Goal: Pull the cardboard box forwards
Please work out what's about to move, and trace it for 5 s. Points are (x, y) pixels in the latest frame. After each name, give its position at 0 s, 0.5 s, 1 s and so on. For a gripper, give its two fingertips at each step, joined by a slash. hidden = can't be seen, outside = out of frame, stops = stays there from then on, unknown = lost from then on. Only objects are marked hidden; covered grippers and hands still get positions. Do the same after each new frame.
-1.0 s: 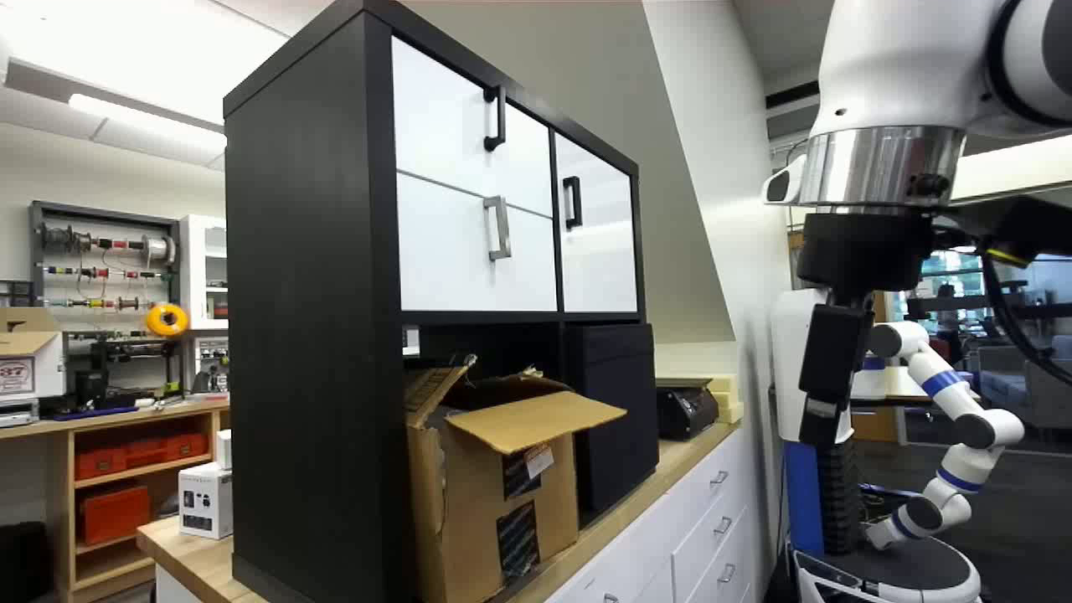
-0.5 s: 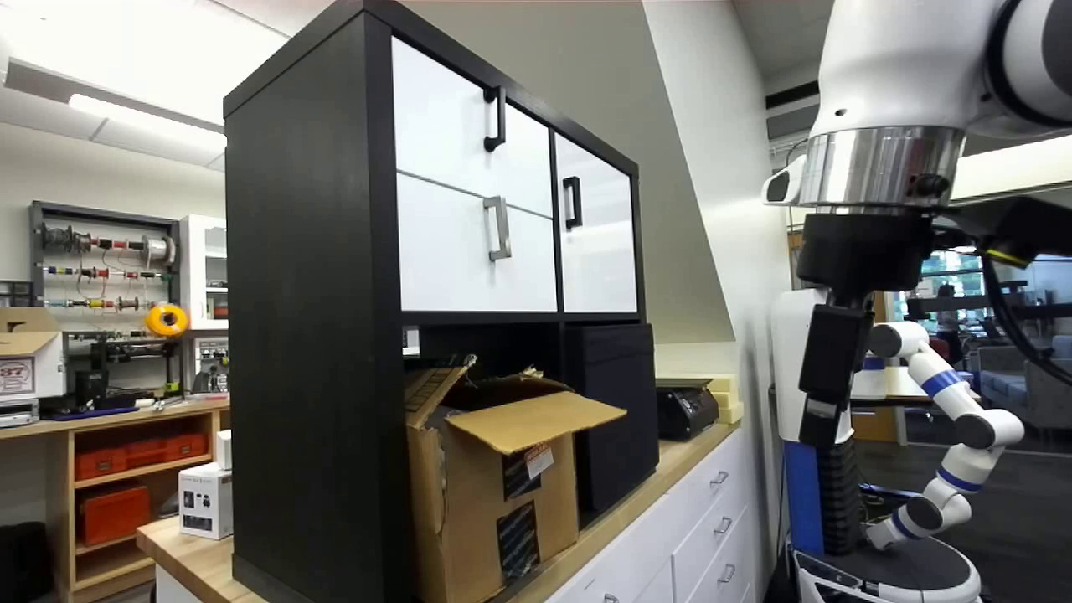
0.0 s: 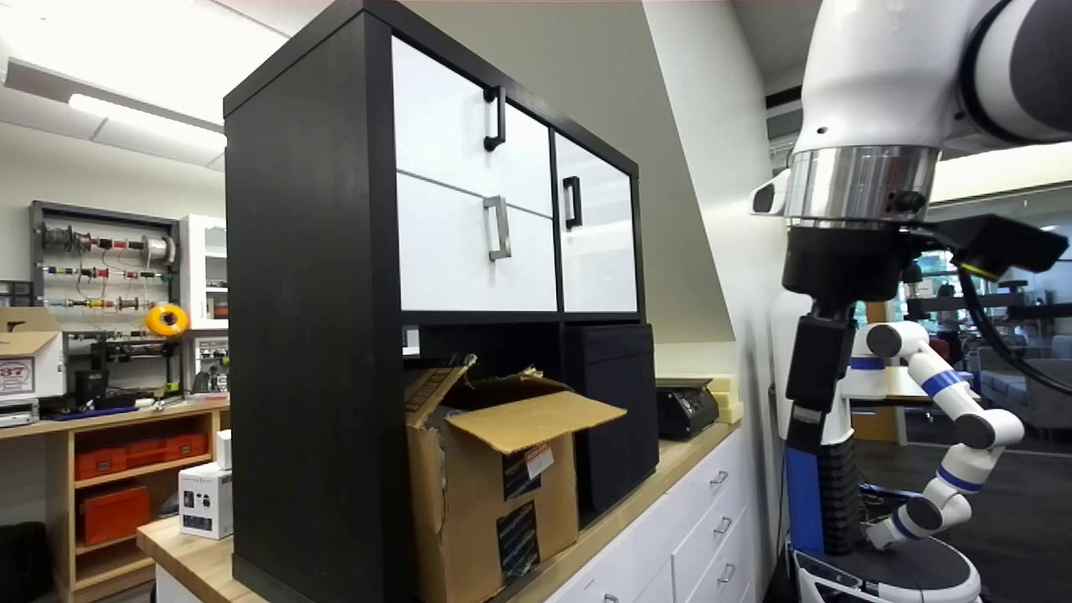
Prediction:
gripper: (815, 409)/(802, 446) (738, 407)/(725, 439) (666, 378)/(659, 407) (609, 370)/(612, 401) (558, 371)/(576, 406) (522, 387)/(558, 428) (504, 383)/(544, 424) (477, 395)/(516, 437) (471, 430)/(504, 465) (481, 441)/(494, 456) (508, 448)/(515, 455)

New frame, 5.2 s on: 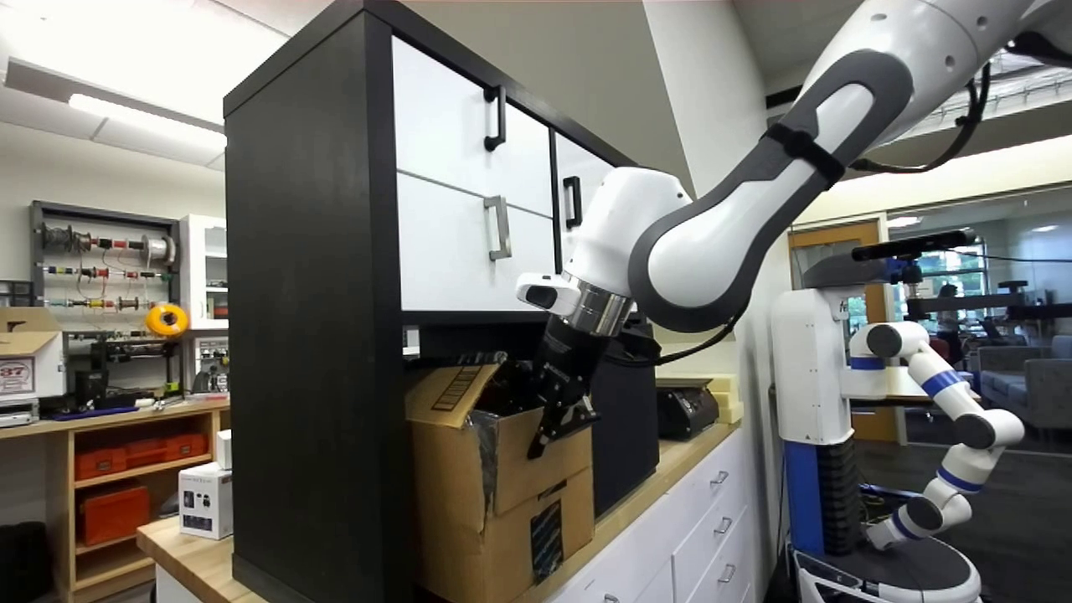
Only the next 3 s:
brown cardboard box: (479, 481) (504, 482) (530, 484) (545, 486) stops
gripper: (524, 448)/(531, 455) (567, 451)/(575, 458) (607, 454)/(617, 461) (632, 456)/(642, 463) (618, 423)/(650, 449) (606, 353)/(656, 397) (652, 334)/(700, 369)

